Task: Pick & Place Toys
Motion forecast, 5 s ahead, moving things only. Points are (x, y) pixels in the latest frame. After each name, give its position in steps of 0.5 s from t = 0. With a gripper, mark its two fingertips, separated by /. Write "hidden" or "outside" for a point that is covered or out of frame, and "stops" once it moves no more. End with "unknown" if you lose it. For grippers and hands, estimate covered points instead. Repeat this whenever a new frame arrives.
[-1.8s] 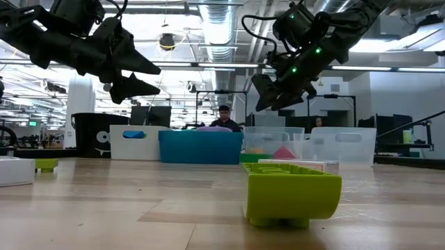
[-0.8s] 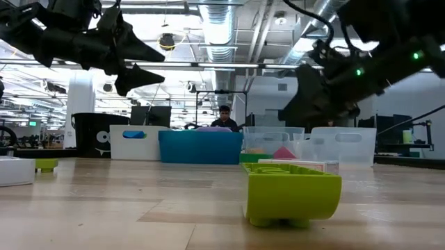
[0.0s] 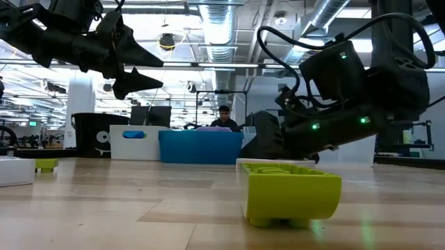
dark green toy brick: hidden (256, 159) (256, 159) (252, 159) (248, 159) (237, 159) (233, 159) (247, 142) (261, 125) (275, 108) (275, 128)
white and red card box: (275, 167) (286, 168) (280, 167) (274, 167) (268, 167) (264, 166) (259, 166) (261, 166) (262, 166) stops
robot's right gripper: (242, 158)/(258, 162) (255, 157)/(272, 163) (260, 158)/(278, 163) (252, 162)/(269, 163) (239, 158)/(255, 161) (238, 164)/(247, 164) (230, 158)/(239, 160) (235, 118)/(244, 119) (264, 84)/(273, 85) (269, 104)/(277, 104) (266, 108)/(277, 108)

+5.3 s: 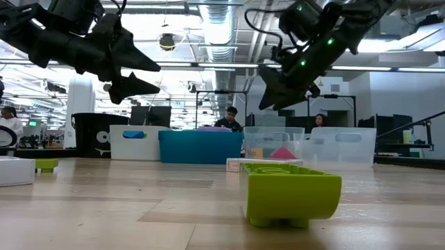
flat lime toy brick: (43, 165) (43, 165) (43, 165) (43, 165) (43, 165) (43, 165) (43, 165) (39, 156) (33, 142) (82, 73) (133, 6)
robot's left gripper: (160, 89)/(160, 69) (161, 85)/(160, 64) (157, 52)/(142, 20) (88, 95)/(74, 72) (58, 135)/(43, 122) (40, 165)/(26, 163) (28, 172)/(11, 172) (16, 172)/(2, 174) (11, 160)/(3, 158) (89, 80)/(84, 64) (138, 14)/outside
robot's right gripper: (259, 107)/(272, 108) (260, 77)/(269, 82) (252, 70)/(263, 73) (224, 83)/(235, 87) (218, 79)/(229, 81) (219, 80)/(230, 83) (219, 80)/(230, 83) (220, 83)/(231, 85) (219, 80)/(230, 82) (206, 28)/(211, 27) outside

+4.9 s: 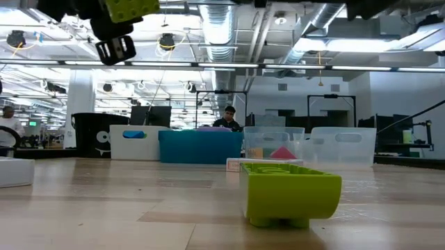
flat lime toy brick: (132, 6) (136, 3) (137, 0) (154, 1) (157, 0) (166, 9) (175, 19) (197, 39) (237, 75) (277, 110) (278, 143)
robot's left gripper: (137, 15)/outside (140, 8)/outside outside (165, 2)/outside outside (175, 6)/outside (162, 34)/outside (174, 39)/outside (183, 41)/(182, 27) (183, 53)/(183, 36) (183, 53)/(183, 35)
robot's right gripper: outside outside outside outside outside outside outside (209, 35)/(211, 35) (249, 87)/(253, 86) (275, 103)/(278, 102) (270, 106)/(281, 103)

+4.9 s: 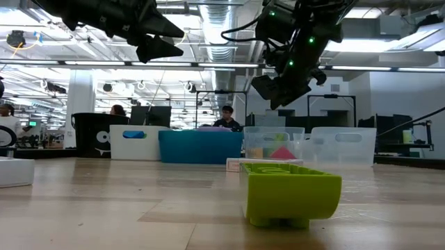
curved lime toy brick: (291, 194) (291, 194) (291, 194) (291, 194) (291, 194) (291, 194) (291, 194) (291, 194) (291, 194) (290, 193) (282, 192)
robot's left gripper: (183, 53)/(183, 36) (183, 40)/(175, 16) outside (183, 3)/outside (184, 0)/outside (185, 6)/outside outside outside outside outside outside
robot's right gripper: (272, 106)/(281, 104) (254, 90)/(268, 85) (268, 59)/(280, 60) (260, 74)/(269, 69) (270, 48)/(270, 57) outside outside (315, 61)/(197, 76) (344, 99)/(200, 106) (345, 135)/(206, 127) (342, 176)/(203, 160)

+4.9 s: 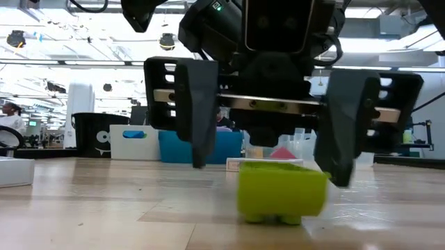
curved lime toy brick: (282, 192) (282, 192) (281, 192) (277, 175) (244, 54) (194, 8) (177, 18) (215, 53) (249, 96) (263, 140) (263, 150)
robot's left gripper: outside outside outside outside outside outside (101, 9)/outside (103, 30)/(78, 10) (103, 41)/(81, 20) (104, 43)/(82, 22) (109, 32)/(88, 8)
robot's right gripper: (335, 166)/(198, 151) (327, 192)/(195, 174) (321, 216)/(219, 201) (310, 211)/(243, 203) (262, 56)/(214, 63) outside (127, 4)/(132, 18) (205, 56)/(216, 55) (236, 102)/(245, 101) (256, 122)/(267, 118) (244, 116)/(260, 109)

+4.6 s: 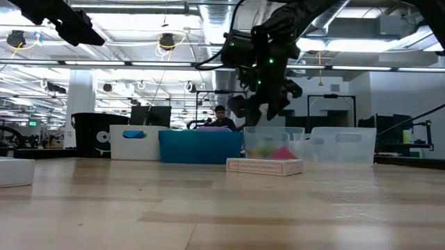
robot's left gripper: (104, 43)/(82, 22) (113, 26)/outside (127, 1)/outside outside (43, 109)/outside outside outside outside outside outside outside
robot's right gripper: (254, 122)/(267, 118) (240, 106)/(255, 100) (227, 13)/(243, 22) (201, 16)/(220, 23) (189, 59)/(210, 60) (183, 70)/(203, 69) stops

